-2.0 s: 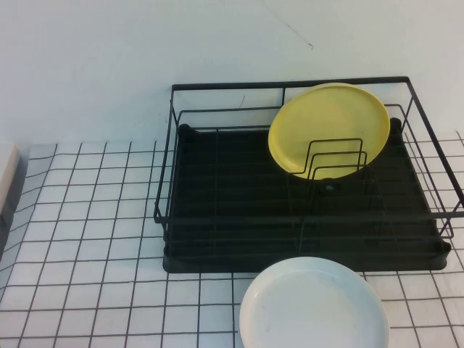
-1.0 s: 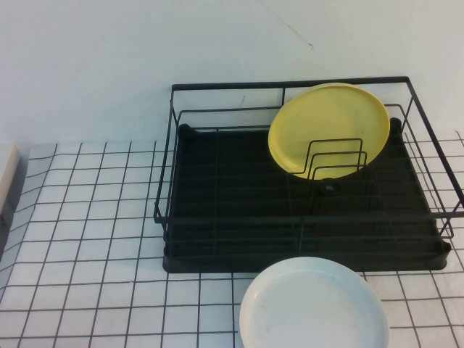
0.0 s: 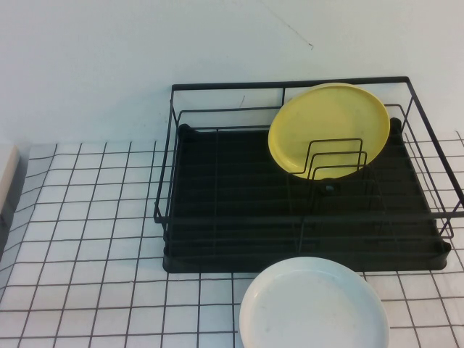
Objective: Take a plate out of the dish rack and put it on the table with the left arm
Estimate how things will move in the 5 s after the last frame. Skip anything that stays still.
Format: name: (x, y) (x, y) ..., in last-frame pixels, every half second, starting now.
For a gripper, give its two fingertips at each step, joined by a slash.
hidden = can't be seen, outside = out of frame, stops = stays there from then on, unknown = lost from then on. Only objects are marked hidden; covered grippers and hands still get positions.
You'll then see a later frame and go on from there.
yellow plate: (329, 130) (329, 130) (329, 130) (329, 130) (329, 130) (329, 130) (329, 130) (329, 130) (326, 111) (319, 71) (305, 14)
robot's left gripper: outside outside outside outside (133, 33)/(133, 33) (263, 61)/(273, 74) (280, 92)/(297, 121) (274, 109)/(288, 131) (276, 112)/(278, 114) (273, 31)/(274, 32) outside

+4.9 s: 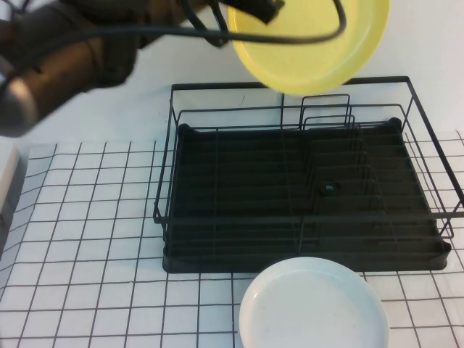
yellow plate: (308, 17) (290, 0) (109, 2) (40, 14) (99, 29) hidden hidden (301, 0) (366, 52) (356, 184) (313, 297)
robot's left gripper: outside outside outside outside outside outside outside outside outside (280, 117)/(281, 117) (251, 250)/(251, 250)

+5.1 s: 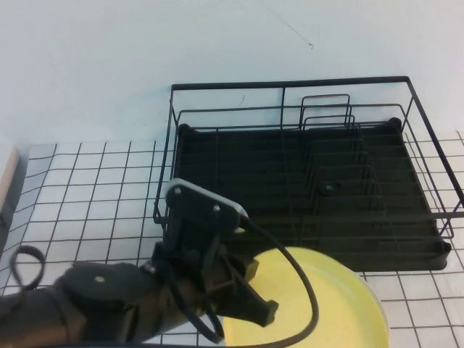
yellow plate: (304, 318) (308, 319) (311, 318) stops
robot's left gripper: (255, 265)/(255, 265) (264, 286)/(265, 286) (256, 279)/(256, 279) (241, 252)/(265, 264) (224, 169)/(224, 169) (201, 114)/(201, 114) outside outside outside outside outside

